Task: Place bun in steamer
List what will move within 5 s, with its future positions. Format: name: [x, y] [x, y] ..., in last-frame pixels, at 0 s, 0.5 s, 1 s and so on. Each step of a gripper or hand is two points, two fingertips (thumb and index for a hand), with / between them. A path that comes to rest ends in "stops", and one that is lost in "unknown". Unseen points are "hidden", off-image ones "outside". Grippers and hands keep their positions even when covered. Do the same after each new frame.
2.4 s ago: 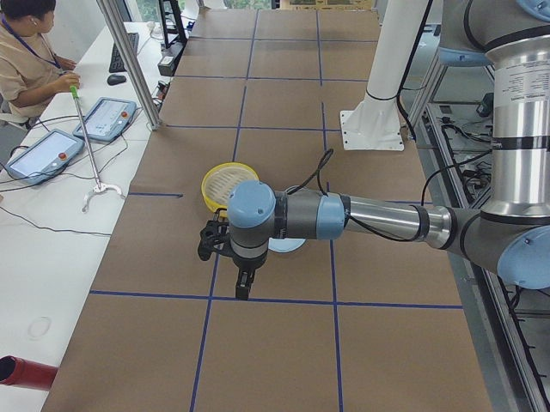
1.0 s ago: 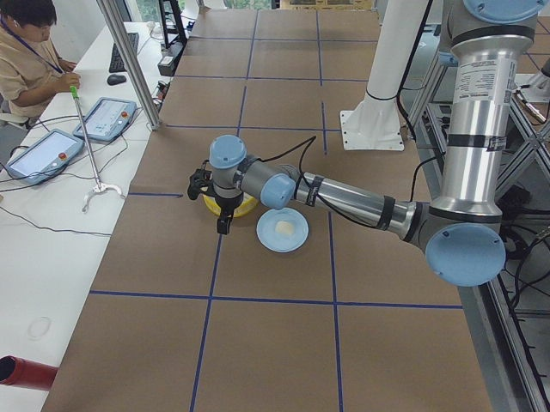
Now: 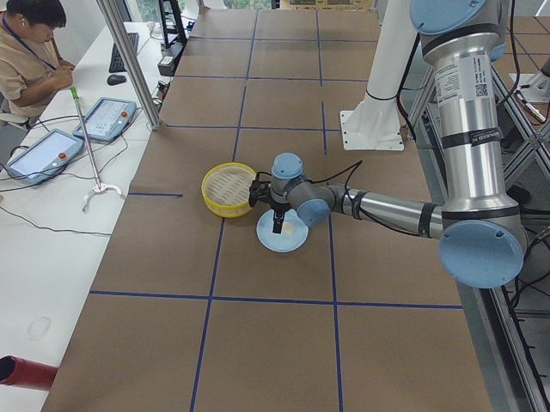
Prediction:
small white bun: [284, 227] [284, 227] [284, 227] [284, 227] [280, 221] [263, 200] [241, 186] [226, 182] [232, 183] stops
black robot gripper: [277, 233]/[278, 226] [280, 236]/[281, 227] [284, 239]/[284, 229] [283, 236]/[284, 228] [278, 227]/[279, 221] [261, 206]/[263, 200] [240, 191]/[241, 185] [225, 187]/[226, 181] [231, 189]/[232, 183] [235, 191]/[236, 184] [237, 193]/[238, 185]
human hand on the left: [70, 70]/[72, 80] [69, 72]/[71, 80] [68, 74]/[70, 81] [66, 80]/[68, 86] [65, 79]/[67, 85] [62, 73]/[66, 80] [62, 70]/[66, 76] [65, 70]/[68, 77] [63, 68]/[67, 75] [58, 65]/[64, 74] [53, 61]/[62, 72]

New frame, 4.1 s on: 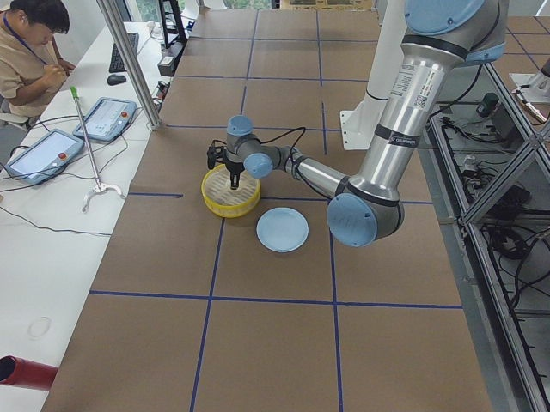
black robot gripper: [234, 189]/[235, 183] [236, 191]/[237, 184] [237, 194]/[238, 185] [236, 196]/[237, 186] [221, 199]/[222, 190] [206, 202]/[208, 193] [197, 218]/[200, 210] [206, 271]/[209, 263] [219, 299]/[222, 290] [235, 308]/[238, 298] [238, 306]/[240, 296]
human hand on the left: [62, 68]/[66, 75] [57, 64]/[64, 73] [55, 61]/[63, 72] [59, 61]/[65, 71] [60, 62]/[66, 72] [62, 62]/[67, 73] [61, 60]/[65, 68] [54, 52]/[57, 50] [46, 43]/[45, 38] [39, 35]/[33, 32] [41, 36]/[39, 32]

